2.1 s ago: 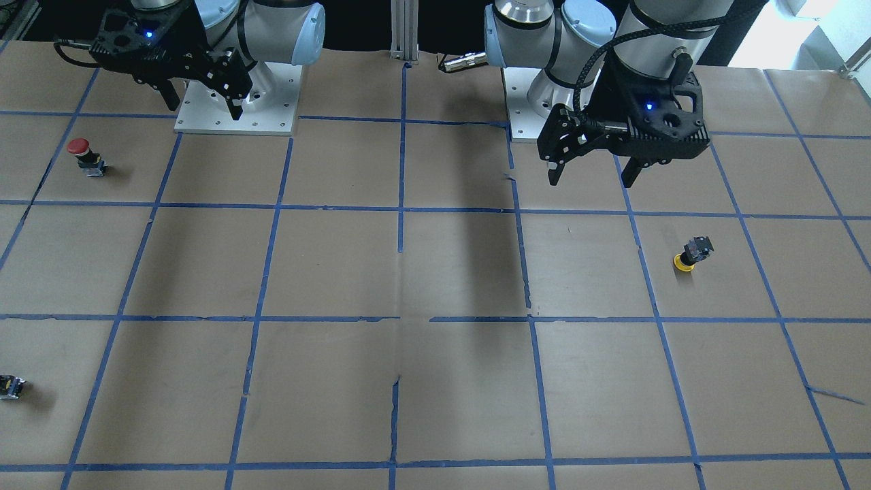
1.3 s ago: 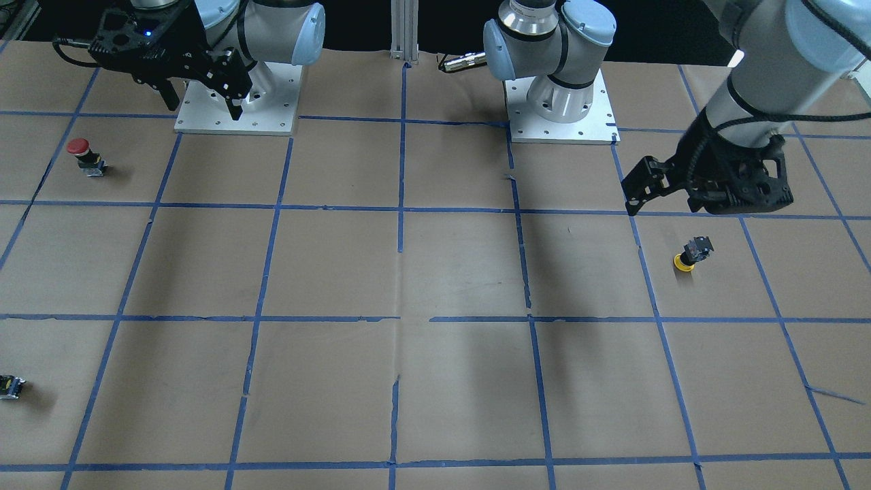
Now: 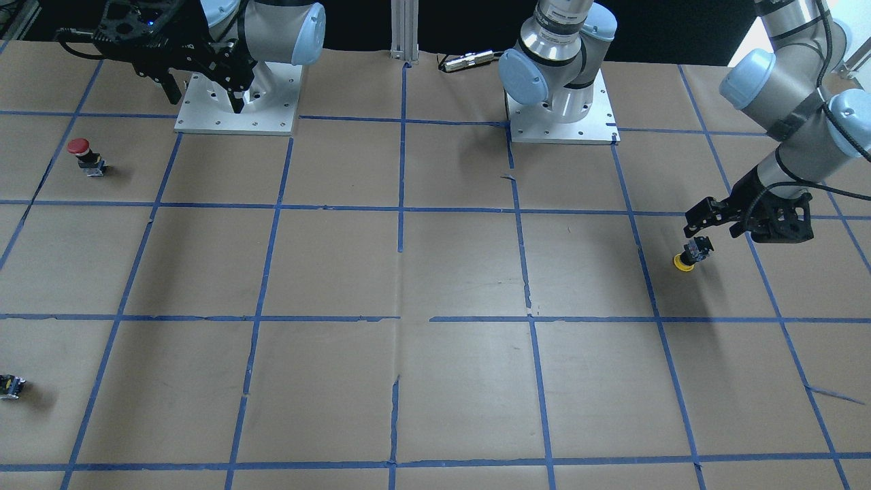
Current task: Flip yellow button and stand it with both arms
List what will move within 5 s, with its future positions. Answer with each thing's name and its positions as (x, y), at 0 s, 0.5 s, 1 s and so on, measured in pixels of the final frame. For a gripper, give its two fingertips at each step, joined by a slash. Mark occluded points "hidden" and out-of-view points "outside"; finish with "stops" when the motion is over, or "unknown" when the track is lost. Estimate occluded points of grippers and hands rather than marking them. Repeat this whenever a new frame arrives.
yellow push button: (693, 255) (693, 255) (693, 255) (693, 255) (635, 253) (569, 252) (469, 212) (376, 167) (350, 137) (324, 106) (318, 99)
robot's left gripper: (729, 233)/(687, 233) (713, 242)/(680, 242) (713, 245)/(683, 246) (708, 249)/(690, 249) (682, 254)/(670, 253) (592, 251)/(584, 245) (473, 217)/(469, 207) (394, 171)/(394, 156) (360, 144)/(363, 127) (341, 118)/(346, 100) (334, 109)/(339, 90)
robot's right gripper: (238, 111)/(180, 102) (240, 110)/(182, 101) (246, 107)/(189, 100) (252, 112)/(190, 110) (278, 128)/(215, 129) (249, 136)/(186, 132) (252, 136)/(189, 134) (267, 146)/(211, 141) (267, 143)/(233, 133) (274, 147)/(253, 129) (287, 138)/(270, 117)

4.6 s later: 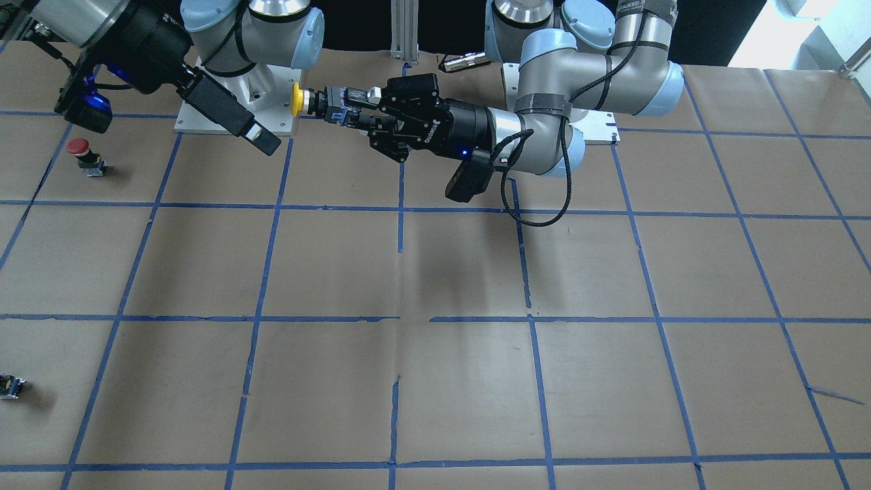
yellow push button: (320, 102) (317, 98) (316, 95) (317, 95) (318, 97) (300, 105) (253, 121) (205, 137) (151, 164) (91, 200) (31, 235)
robot's left gripper: (338, 115)/(344, 97) (333, 109)/(339, 90) (333, 108)/(339, 89) (333, 108)/(339, 89) (333, 107)/(339, 89) (334, 114)/(345, 78) (343, 127)/(345, 68) (394, 177)/(356, 127) (464, 188)/(407, 162) (571, 166)/(509, 166) (594, 165)/(529, 167)
robot's right gripper: (276, 147)/(255, 129) (288, 135)/(270, 114) (292, 111)/(276, 88) (297, 108)/(284, 87) (307, 102)/(301, 91) (303, 101)/(298, 91) (278, 101)/(273, 91) (228, 122)/(211, 118) (112, 165)/(87, 167) (60, 198)/(32, 204) (36, 225)/(9, 234)

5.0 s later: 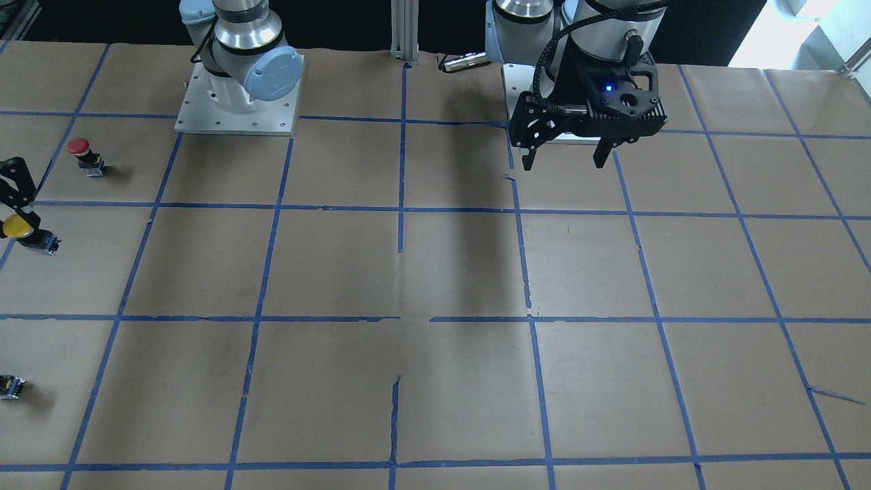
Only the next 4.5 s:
yellow push button: (31, 235) (35, 246) (38, 256) (46, 255) (53, 255) (57, 255) stops
robot's right gripper: (36, 225)/(9, 234) (28, 245)/(3, 255) (39, 247)/(17, 257) (53, 246)/(32, 255) (53, 245)/(31, 255) (57, 238)/(18, 254) (39, 222)/outside (97, 197)/(36, 197) (200, 152)/(133, 145) (235, 144)/(168, 136)

